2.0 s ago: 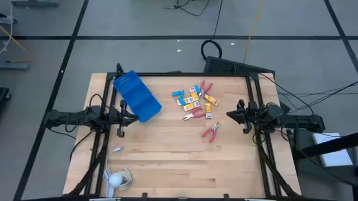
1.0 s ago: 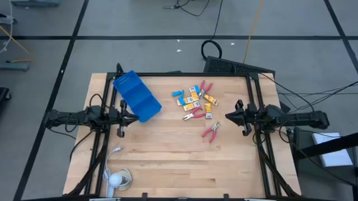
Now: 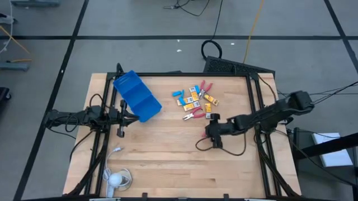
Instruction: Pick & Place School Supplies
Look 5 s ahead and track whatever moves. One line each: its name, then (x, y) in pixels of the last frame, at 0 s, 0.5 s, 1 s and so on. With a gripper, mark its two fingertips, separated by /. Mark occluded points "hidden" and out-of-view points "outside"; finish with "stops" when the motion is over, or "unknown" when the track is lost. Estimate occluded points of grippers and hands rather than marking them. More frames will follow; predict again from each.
pink-handled pliers: (211, 132) hidden (199, 136) (196, 125) (192, 108) (192, 104) (192, 104) (191, 104) (190, 104) (186, 102) (160, 85)
robot's left gripper: (140, 118)/(140, 119) (140, 118)/(140, 119) (140, 118)/(140, 119) (138, 116)/(138, 118) (138, 105)/(138, 106) (153, 105)/(155, 112) (184, 101)/(186, 110) (194, 103)/(196, 113) (196, 102)/(197, 110) (194, 103)/(195, 107) (158, 81)/(161, 84)
robot's right gripper: (206, 135)/(206, 128) (207, 133)/(206, 129) (197, 135)/(197, 133) (185, 126)/(185, 125) (184, 104)/(184, 102) (186, 100)/(186, 99) (186, 100)/(186, 99) (186, 100)/(186, 99) (186, 100)/(186, 98) (186, 102)/(186, 98) (199, 108)/(200, 100)

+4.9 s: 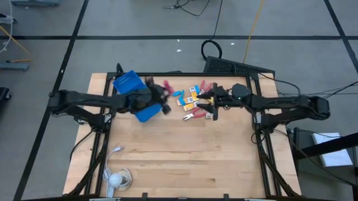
pink-handled pliers: (166, 88) (135, 70) (134, 71) (132, 76) (130, 81) stops
pink-handled pliers: (205, 90) (205, 90) (205, 90) (205, 90) (205, 90) (205, 90) (205, 90) (205, 90) (206, 91) (208, 95) (210, 98)
robot's left gripper: (169, 86)/(171, 89) (134, 76)/(137, 77) (129, 79)/(132, 80) (124, 82)/(128, 83) (122, 83)/(127, 86) (124, 79)/(130, 83) (139, 74)/(143, 80) (151, 98)/(152, 105) stops
robot's right gripper: (197, 105)/(197, 97) (203, 111)/(203, 105) (203, 111)/(204, 105) (203, 112)/(204, 105) (203, 112)/(204, 105) (204, 113)/(204, 107) (205, 111)/(207, 105) (206, 99)/(209, 94) (206, 86)/(210, 81) (213, 91)/(217, 87) (215, 102)/(218, 97)

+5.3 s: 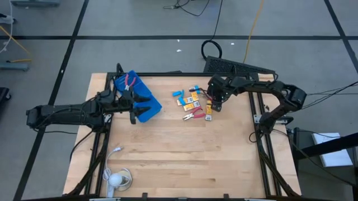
pink-handled pliers: (211, 98) (211, 99) (212, 99) (211, 99) (201, 94) (191, 99) (183, 107) (188, 106) (191, 105) stops
robot's left gripper: (151, 99)/(152, 107) (151, 99)/(152, 107) (151, 99)/(152, 107) (151, 99)/(152, 107) (151, 98)/(152, 105) (149, 93)/(151, 100) (158, 92)/(160, 100) (164, 97)/(165, 108) (179, 94)/(180, 105) (186, 93)/(188, 105) (187, 93)/(189, 104)
robot's right gripper: (213, 103)/(215, 97) (212, 102)/(214, 96) (213, 103)/(215, 99) (213, 101)/(213, 100) (206, 97)/(207, 96) (189, 108)/(189, 106) (185, 114)/(185, 112) (191, 113)/(191, 111) stops

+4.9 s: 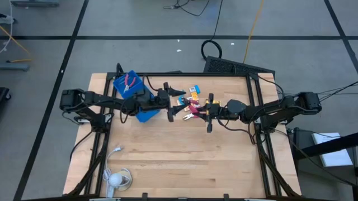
pink-handled pliers: (191, 105) (191, 104) (191, 104) (191, 102) (190, 100) (178, 93) (143, 81) (130, 77) (128, 79) (125, 81) (127, 82)
robot's left gripper: (186, 93)/(188, 104) (188, 93)/(190, 104) (188, 95)/(189, 102) (188, 95)/(189, 100) (187, 92)/(188, 96) (178, 86)/(180, 90) (139, 70)/(143, 71) (128, 69)/(132, 70) (125, 71)/(129, 72) (127, 73)/(130, 75) (129, 77)/(132, 79)

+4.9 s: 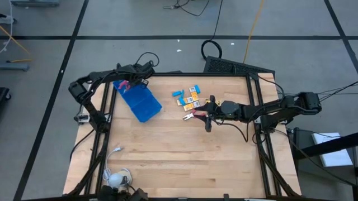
pink-handled pliers: (195, 114) (195, 114) (195, 114) (195, 114) (195, 113) (197, 111) (202, 108) stops
robot's left gripper: (129, 77)/(132, 79) (127, 77)/(133, 81) (125, 75)/(133, 79) (147, 63)/(154, 68) (169, 76)/(173, 84) (179, 92)/(181, 101) (186, 94)/(188, 103) (201, 100)/(201, 109) (202, 99)/(203, 109) (202, 99)/(203, 110) (203, 103)/(203, 107)
robot's right gripper: (193, 115)/(194, 109) (193, 115)/(194, 110) (198, 117)/(199, 112) (198, 117)/(199, 112) (200, 121)/(200, 117) (201, 121)/(201, 120) (207, 112)/(208, 111) (213, 108)/(213, 106) (206, 114)/(206, 113) stops

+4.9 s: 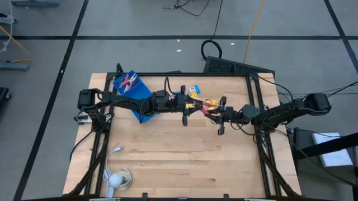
pink-handled pliers: (204, 107) (203, 105) (189, 94) hidden (130, 78) (125, 77) (124, 80) stops
robot's left gripper: (203, 102)/(203, 107) (202, 99)/(203, 104) (192, 91)/(194, 94) (158, 73)/(161, 75) (133, 69)/(136, 70) (121, 72)/(125, 73) (123, 75)/(127, 77) (124, 77)/(127, 79) stops

